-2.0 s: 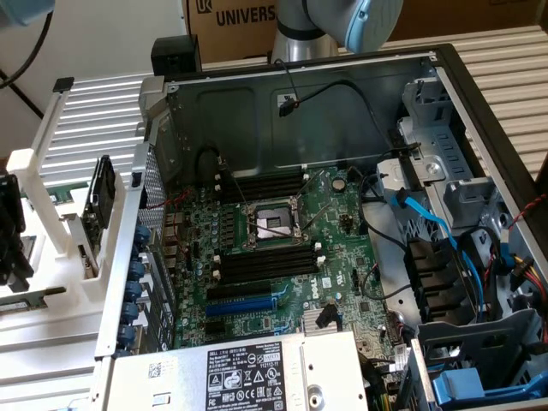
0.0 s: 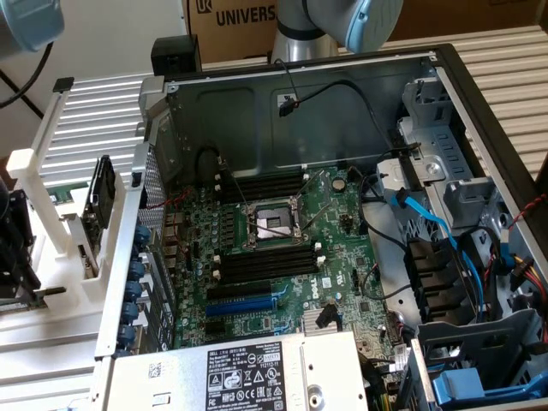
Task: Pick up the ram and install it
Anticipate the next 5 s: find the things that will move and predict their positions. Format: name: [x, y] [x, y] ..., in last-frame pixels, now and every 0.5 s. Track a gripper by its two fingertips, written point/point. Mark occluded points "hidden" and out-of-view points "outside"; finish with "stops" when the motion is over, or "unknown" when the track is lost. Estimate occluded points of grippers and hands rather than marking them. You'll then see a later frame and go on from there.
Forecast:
green RAM stick: [10, 303] [10, 303] [10, 303] [10, 303] [10, 303] [10, 303] [11, 301] [17, 292] [15, 281] [12, 268] [10, 253]
black two-finger gripper: [31, 305]/[33, 289] [31, 305]/[34, 293] [32, 306]/[34, 296] [32, 306]/[34, 300] [33, 305]/[34, 301] [33, 304]/[34, 300] [32, 301]/[33, 298] [27, 293]/[27, 289] [18, 282]/[19, 278] [11, 269]/[12, 266] [3, 255]/[4, 252]

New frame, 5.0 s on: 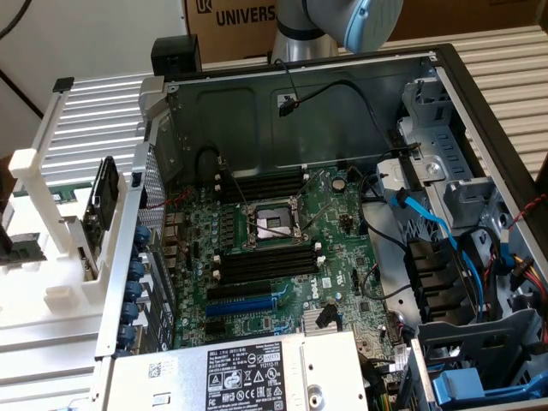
green RAM stick: [10, 253] [9, 243] [8, 232] [7, 221] [7, 211] [8, 202] [10, 194] [13, 182] [15, 168] [18, 154] [25, 144]
black two-finger gripper: [3, 255]/[4, 252] outside outside outside outside outside outside [5, 176]/[7, 171] [12, 167]/[13, 162] [23, 153]/[24, 149] [33, 143]/[34, 139]

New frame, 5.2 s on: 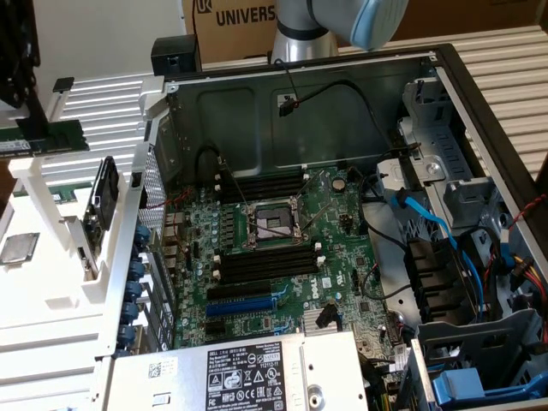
green RAM stick: [27, 140] [53, 133] [79, 125] [104, 118] [130, 110] [153, 107] [175, 105] [198, 104] [221, 106] [233, 113] [241, 121]
black two-finger gripper: [37, 140]/[39, 135] [65, 131]/[66, 127] [92, 123]/[94, 119] [120, 115]/[121, 111] [148, 107]/[149, 103] [172, 104]/[172, 99] [194, 101]/[195, 97] [217, 101]/[217, 97] [240, 102]/[240, 98] [252, 110]/[252, 105] [260, 118]/[260, 114]

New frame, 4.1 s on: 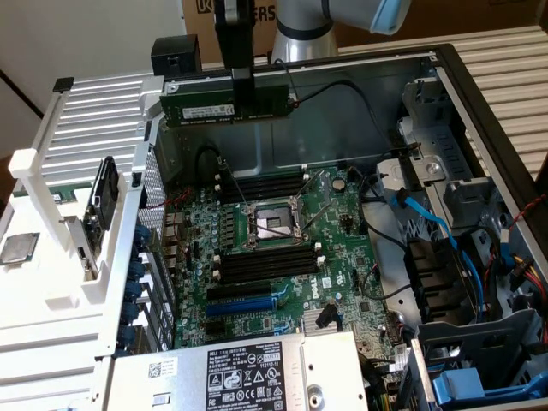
green RAM stick: [226, 106] [234, 114] [243, 123] [251, 131] [255, 135] [255, 135] [255, 135] [255, 134] [255, 132] stops
black two-finger gripper: [245, 103]/[245, 98] [253, 111]/[253, 107] [262, 120]/[262, 116] [271, 128]/[271, 124] [275, 133]/[275, 128] [275, 133]/[275, 128] [275, 132]/[275, 128] [275, 131]/[275, 127] [274, 130]/[274, 125] stops

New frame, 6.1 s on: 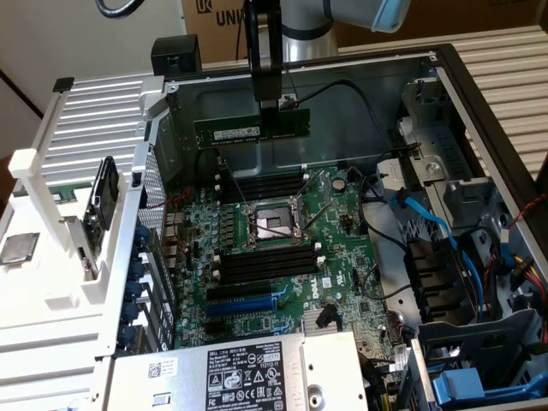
green RAM stick: [252, 129] [253, 132] [253, 138] [254, 145] [255, 153] [256, 161] [259, 170] [261, 180] [261, 181] [262, 185] [262, 190]
black two-finger gripper: [270, 127]/[270, 122] [270, 130]/[270, 126] [270, 136]/[270, 132] [271, 144]/[271, 140] [273, 152]/[273, 148] [274, 160]/[274, 155] [275, 168]/[275, 164] [277, 178]/[277, 174] [277, 180]/[277, 175] [278, 184]/[278, 180] [279, 189]/[279, 185]

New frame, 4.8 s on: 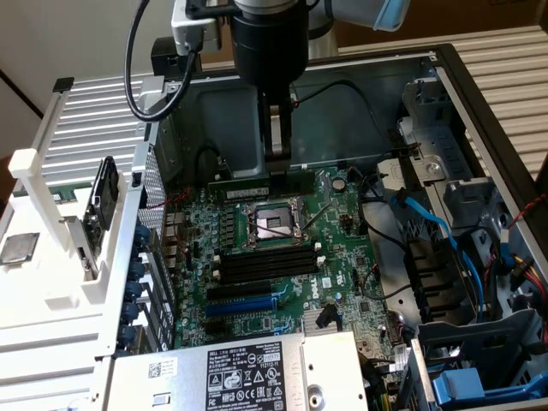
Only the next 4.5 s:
green RAM stick: [262, 188] [263, 193] [265, 196] [266, 201] [267, 205] [266, 209] [266, 213] [266, 218] [266, 225] [267, 233]
black two-finger gripper: [278, 187]/[278, 183] [279, 191]/[279, 187] [281, 195]/[281, 191] [282, 200]/[282, 195] [283, 203]/[283, 199] [282, 207]/[282, 202] [280, 211]/[280, 206] [279, 217]/[279, 213] [280, 224]/[280, 220] [281, 232]/[281, 228]

